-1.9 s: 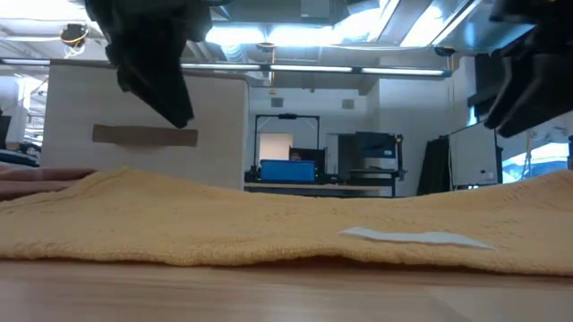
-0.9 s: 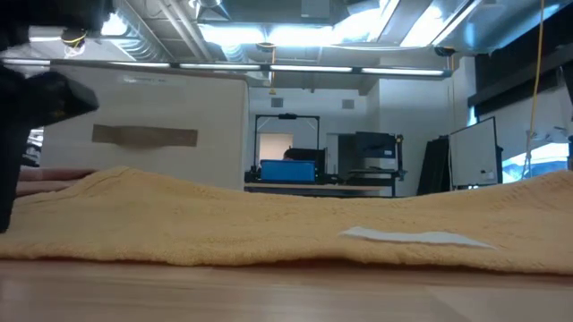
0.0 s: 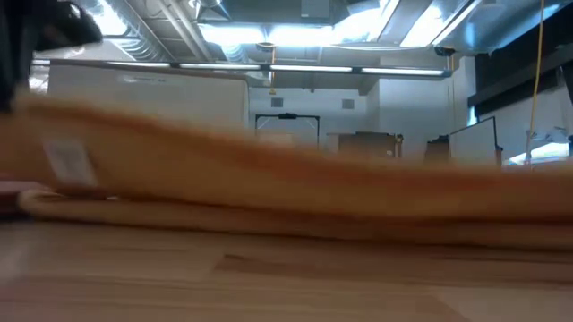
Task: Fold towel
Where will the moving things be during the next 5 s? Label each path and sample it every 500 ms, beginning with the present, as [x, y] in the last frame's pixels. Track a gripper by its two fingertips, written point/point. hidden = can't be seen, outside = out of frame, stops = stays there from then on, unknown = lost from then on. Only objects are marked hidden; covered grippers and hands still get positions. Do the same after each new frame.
yellow towel: [273, 188] [295, 151] [318, 155] [311, 165] [305, 175] [299, 185] [295, 195] [290, 204] [286, 212] [286, 218] [286, 226]
robot's left gripper: outside [88, 50]/[88, 50] [151, 75]/[151, 75] [197, 86]/[197, 87] [193, 112]/[193, 112] [109, 135]/[108, 135] [62, 156]/[61, 156] [39, 174]/[21, 171] [187, 130]/[183, 126] [135, 239]/[135, 243] [235, 88]/[240, 74]
robot's right gripper: outside outside [523, 102]/[522, 102] [463, 99]/[463, 98] [476, 146]/[475, 145] [549, 150]/[546, 151] outside outside [520, 168]/[487, 169] outside/[559, 244] outside

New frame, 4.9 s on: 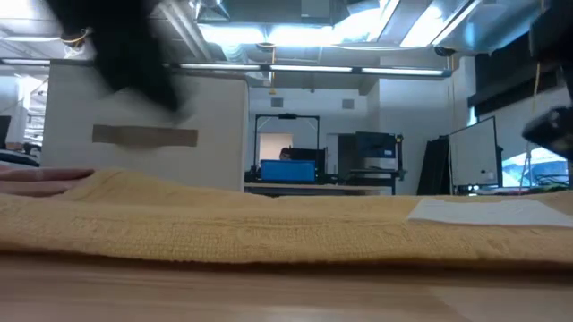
yellow towel: [286, 226] [286, 226] [286, 225] [286, 223] [286, 222] [286, 222] [293, 219] [327, 206] [327, 206] [345, 197] [340, 192]
robot's left gripper: [177, 132]/[176, 116] [332, 108]/[343, 96] [265, 242]/[268, 248] [379, 108]/[393, 93] [396, 242]/[412, 242] [391, 249]/[407, 249] [390, 249]/[406, 250] [391, 249]/[406, 250] [332, 206]/[340, 204] [374, 230]/[388, 229] [367, 180]/[379, 173]
robot's right gripper: outside outside outside outside outside outside outside [501, 104]/[502, 108] [479, 115]/[479, 119] [453, 95]/[454, 100] [399, 99]/[400, 105]

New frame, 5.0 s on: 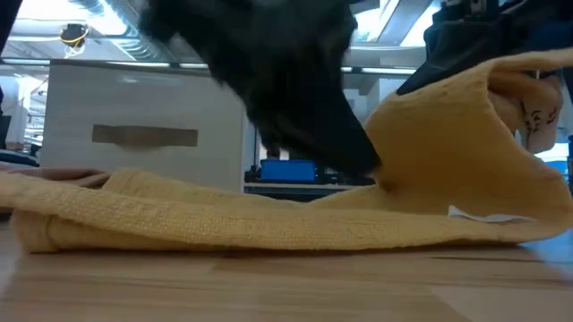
yellow towel: [340, 192] [358, 188] [351, 188] [337, 192] [315, 199] [300, 201] [285, 204] [276, 210] [278, 215] [267, 214] [256, 214]
robot's left gripper: [367, 180]/[379, 173] [289, 235]/[297, 239] [301, 219]/[307, 221] [205, 202]/[205, 203] [214, 231]/[216, 237] [192, 158]/[189, 150] [154, 119]/[145, 105] [149, 54]/[142, 30] [191, 88]/[194, 78] [242, 146]/[250, 142] [172, 221]/[179, 224]
robot's right gripper: [399, 99]/[400, 105] [396, 97]/[397, 103] [355, 122]/[357, 128] [335, 111]/[337, 117] [300, 145]/[303, 150] [294, 133]/[301, 146] [262, 81]/[277, 116] [226, 74]/[241, 113] [321, 47]/[321, 83] [389, 86]/[371, 94] [361, 226]/[347, 218]

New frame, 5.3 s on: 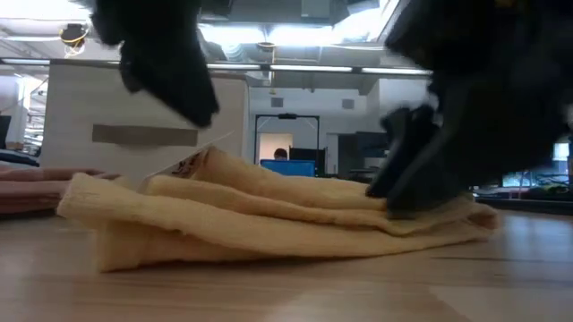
yellow towel: [264, 216] [264, 216] [267, 220] [304, 235] [332, 243] [336, 242] [333, 241] stops
robot's left gripper: [208, 130]/[214, 119] [248, 126]/[262, 111] [208, 197]/[222, 193] [181, 221]/[198, 208] [221, 158]/[241, 128] [246, 221]/[271, 191] [249, 202]/[269, 162] [290, 114]/[304, 60] [296, 148]/[311, 96] [309, 150]/[326, 108] [303, 164]/[337, 86]
robot's right gripper: [386, 214]/[365, 209] [475, 161]/[419, 170] [475, 187]/[425, 183] [500, 243]/[456, 223] [539, 173]/[482, 169] [560, 211]/[499, 204] [554, 237]/[493, 225] [556, 238]/[494, 225] [547, 236]/[489, 223] [541, 235]/[485, 222] [541, 235]/[485, 222]

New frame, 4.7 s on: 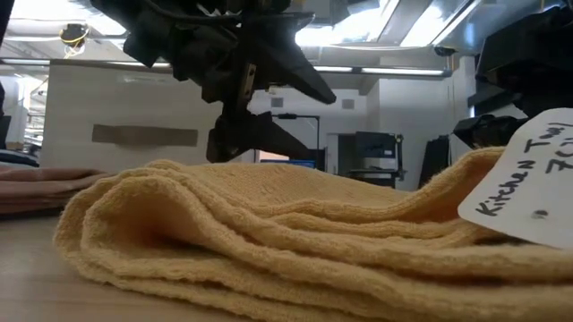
yellow towel: [329, 241] [329, 241] [329, 241] [333, 240] [336, 240] [338, 240] [175, 185] [65, 154] [44, 135] [34, 131] [30, 147]
robot's left gripper: [308, 153]/[330, 102] [302, 165]/[339, 80] [231, 216]/[280, 151] [268, 252]/[326, 175] [302, 254]/[344, 191] [323, 209]/[325, 206] [191, 88]/[192, 86] [55, 44]/[56, 42] outside outside outside
robot's right gripper: [541, 235]/[485, 222] [541, 235]/[485, 222] [541, 235]/[486, 222] [543, 235]/[487, 222] [541, 234]/[486, 222] [563, 206]/[507, 198] outside/[531, 145] outside/[524, 143] outside/[520, 139] [570, 134]/[517, 136] [570, 133]/[517, 135]

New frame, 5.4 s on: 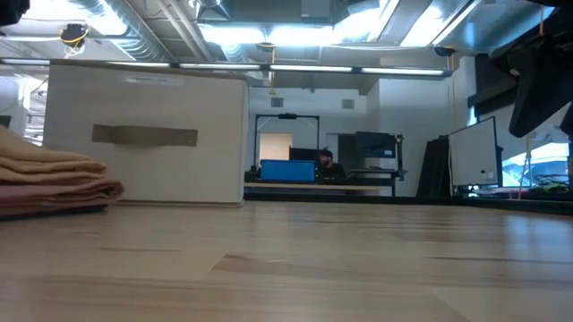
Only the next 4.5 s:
robot's left gripper: outside outside/[7, 23] [38, 97]/[48, 79] outside outside [161, 15]/[161, 15] [143, 18]/[143, 18] outside [129, 37]/[129, 36] [133, 58]/[133, 58]
robot's right gripper: [569, 131]/[516, 134] [566, 129]/[514, 132] [539, 116]/[491, 119] outside/[385, 10] outside outside [464, 39]/[463, 40] [450, 63]/[450, 64] [450, 69]/[449, 70] [455, 73]/[454, 74]

